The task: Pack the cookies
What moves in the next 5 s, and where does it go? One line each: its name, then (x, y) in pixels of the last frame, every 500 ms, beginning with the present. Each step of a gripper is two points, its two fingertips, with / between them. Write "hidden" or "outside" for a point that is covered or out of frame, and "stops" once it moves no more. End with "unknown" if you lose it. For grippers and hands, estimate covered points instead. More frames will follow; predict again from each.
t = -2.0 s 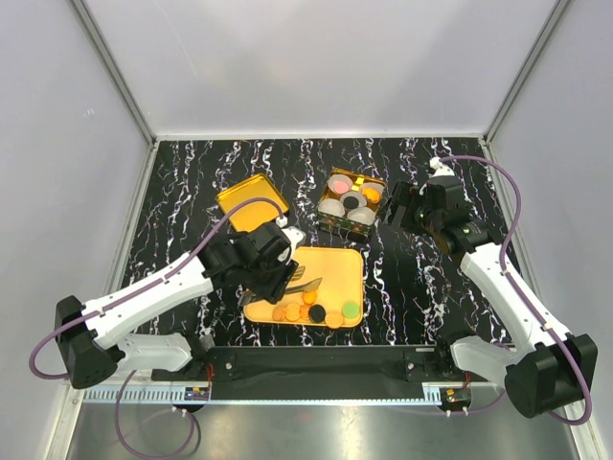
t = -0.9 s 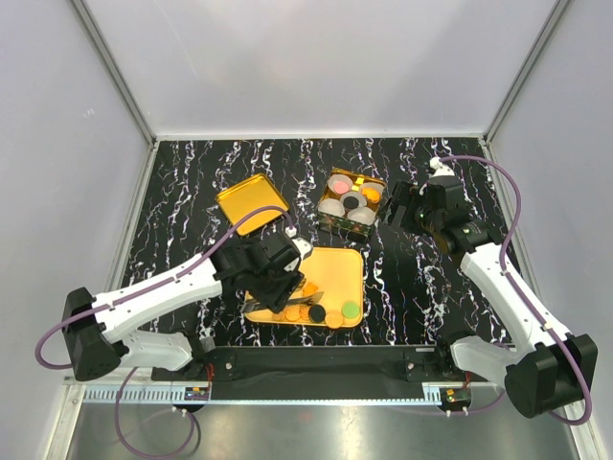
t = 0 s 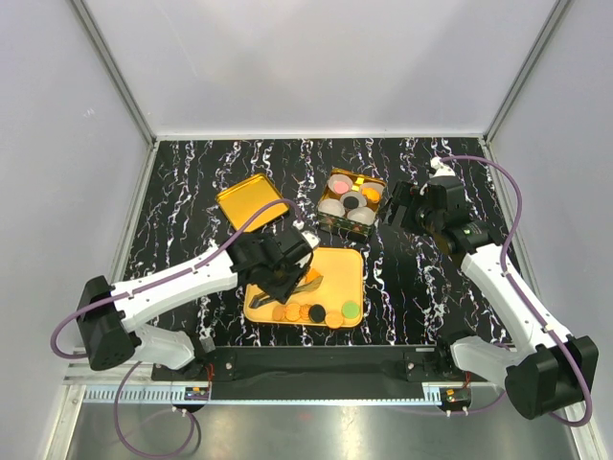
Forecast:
metal tongs: (285, 290) (288, 288) (288, 288) (289, 286) (298, 263) (316, 222) (322, 210) (321, 211) (320, 212) (318, 207) (300, 234)
orange cookie: (311, 277) (312, 277) (312, 276) (312, 275) (321, 249) (337, 207) (338, 197) (335, 199) (331, 206) stops
robot's left gripper: (277, 290)/(287, 298) (279, 287)/(291, 295) (278, 288)/(289, 296) (280, 286)/(290, 292) (287, 270)/(296, 277) (308, 221)/(319, 226) (313, 210)/(323, 214) (309, 211)/(319, 216) (307, 211)/(320, 217) (306, 208)/(319, 214) (283, 230)/(296, 238)

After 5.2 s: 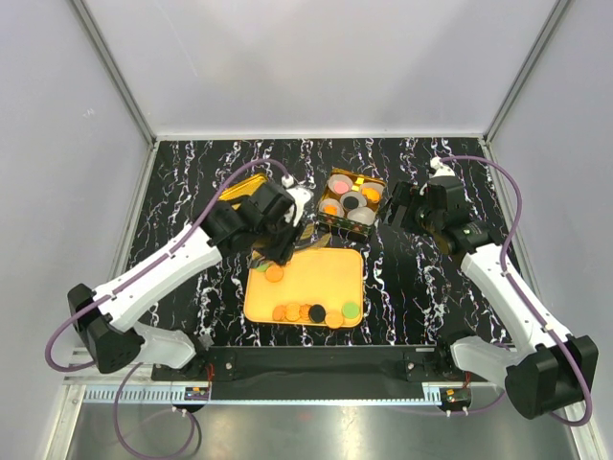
metal tongs: (291, 248) (281, 287) (282, 300) (284, 303) (285, 304) (285, 306) (288, 301) (291, 291) (291, 291) (290, 295) (288, 297)
black sandwich cookie: (317, 313) (317, 313) (317, 313) (317, 313) (317, 313) (318, 313) (319, 307) (318, 298) stops
robot's left gripper: (278, 249)/(291, 257) (269, 287)/(280, 296) (271, 298)/(281, 308) (273, 302)/(283, 312) (276, 305)/(284, 313) (276, 307)/(283, 314) (282, 304)/(287, 310) (286, 293)/(291, 298) (285, 293)/(291, 299) (282, 297)/(289, 304) (280, 300)/(287, 306)

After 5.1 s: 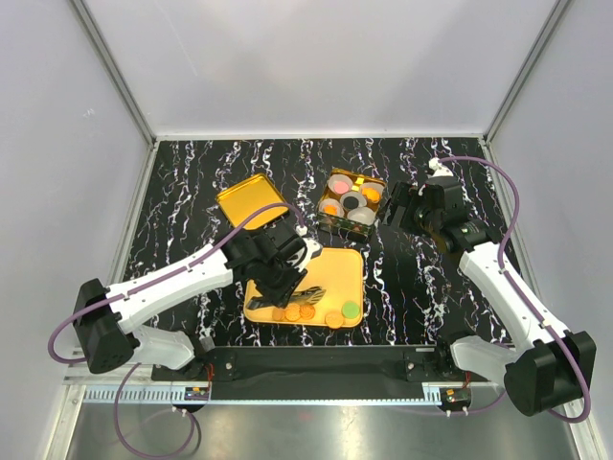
metal tongs: (287, 298) (297, 274) (323, 238) (344, 216) (344, 216) (345, 216) (345, 216) (345, 215) (344, 214) stops
black sandwich cookie: (314, 295) (324, 268) (347, 229) (362, 209) (361, 208) (361, 211) stops
robot's left gripper: (281, 301)/(286, 305) (289, 282)/(295, 286) (323, 231)/(328, 234) (338, 221)/(344, 224) (340, 219)/(345, 222) (339, 219)/(345, 222) (339, 219)/(346, 223) (338, 219)/(345, 223) (336, 217)/(344, 222) stops

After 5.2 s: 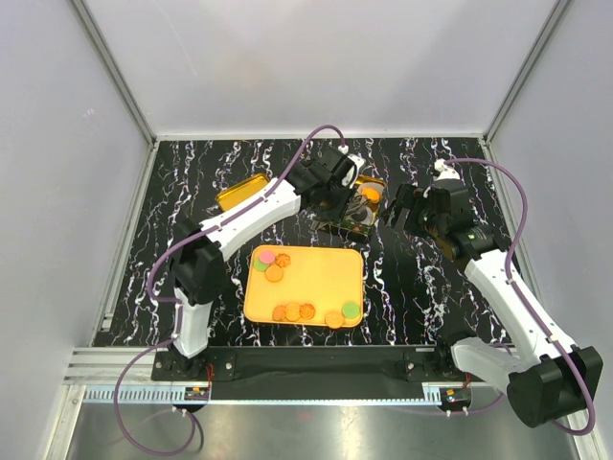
metal tongs: (340, 211) (322, 201) (278, 199) (201, 219) (194, 231) (192, 237) stops
green Christmas tin lid with gold inside: (253, 204) (253, 204) (253, 204) (253, 204) (253, 204) (253, 204) (253, 204) (253, 204) (253, 204) (257, 203) (259, 191)
robot's left gripper: (332, 215)/(341, 219) (319, 201)/(328, 205) (286, 198)/(296, 199) (198, 220)/(207, 214) (191, 242)/(204, 234) (183, 248)/(208, 232) (180, 208)/(205, 193) (207, 213)/(227, 203) (218, 217)/(229, 212) (228, 212)/(228, 212) (228, 192)/(228, 192)
robot's right gripper: (383, 214)/(413, 222) (384, 214)/(413, 222) (383, 214)/(413, 222) (381, 214)/(410, 221) (380, 215)/(409, 222) (380, 215)/(409, 222) (378, 217)/(407, 224) (378, 220)/(407, 227) (379, 220)/(407, 227) (373, 221)/(401, 228) (334, 190)/(358, 195)

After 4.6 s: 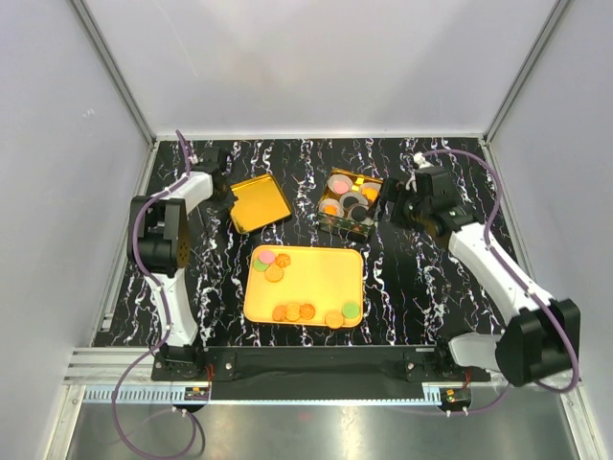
green Christmas tin lid with gold inside: (258, 203) (260, 187) (270, 191) (279, 192) (290, 184) (301, 175) (309, 166) (310, 167) (313, 169) (315, 168) (320, 172)
robot's left gripper: (229, 210)/(229, 210) (230, 190)/(230, 190) (239, 194)/(239, 194) (251, 194)/(251, 194) (237, 193)/(261, 187) (277, 184)/(307, 203) (300, 190)/(321, 217) (309, 178)/(324, 197) (318, 185)/(320, 188) (330, 180)/(332, 183) (335, 177)/(337, 179)
robot's right gripper: (367, 214)/(395, 221) (322, 183)/(345, 188) (299, 186)/(318, 190) (294, 186)/(301, 189) (299, 191)/(301, 192) (317, 172)/(318, 173) (325, 162)/(327, 164) (330, 167)/(332, 169) (330, 166)/(332, 168) (329, 155)/(348, 169) (370, 116)/(397, 130)

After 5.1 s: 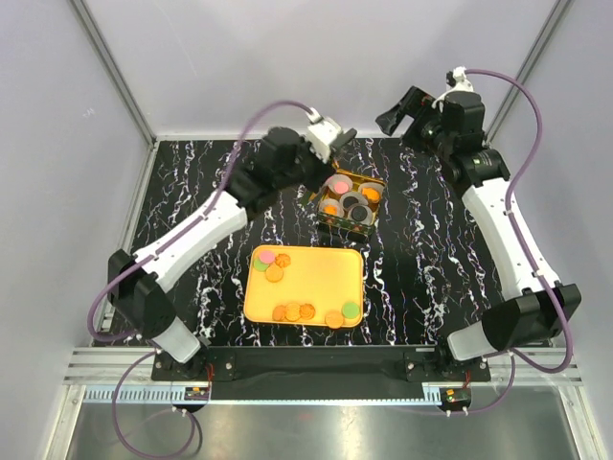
orange cookie: (329, 209) (329, 209) hidden (329, 209) hidden hidden (329, 209) (329, 209) (327, 211) (322, 221) (320, 223)
black sandwich cookie: (359, 214) (359, 214) hidden hidden hidden hidden (359, 214) (359, 214) (356, 214) (350, 217) (348, 220)
green Christmas tin lid with gold inside: (321, 172) (347, 175) (358, 190) (357, 185) (351, 186) (351, 188) (338, 179) (334, 171) (330, 172) (327, 173) (328, 183)
square cookie tin with paper cups: (351, 203) (351, 203) (351, 203) (351, 203) (351, 203) (351, 203) (351, 203) (351, 203) (348, 203) (339, 207) (336, 210)
robot's left gripper: (333, 168)/(335, 170) (349, 168)/(351, 168) (353, 171)/(354, 170) (346, 170)/(346, 169) (344, 173)/(344, 171) (342, 172)/(342, 170) (325, 172)/(326, 170) (321, 157)/(321, 156) (318, 160)/(318, 158) (313, 160)/(313, 158) (313, 172)/(313, 170)
robot's right gripper: (379, 119)/(406, 133) (375, 174)/(401, 185) (378, 180)/(403, 192) (369, 183)/(390, 194) (369, 181)/(389, 195) (378, 174)/(395, 192) (385, 175)/(399, 191) (383, 186)/(391, 193) (381, 185)/(383, 186) (365, 184)/(366, 184) (365, 179)/(377, 186)

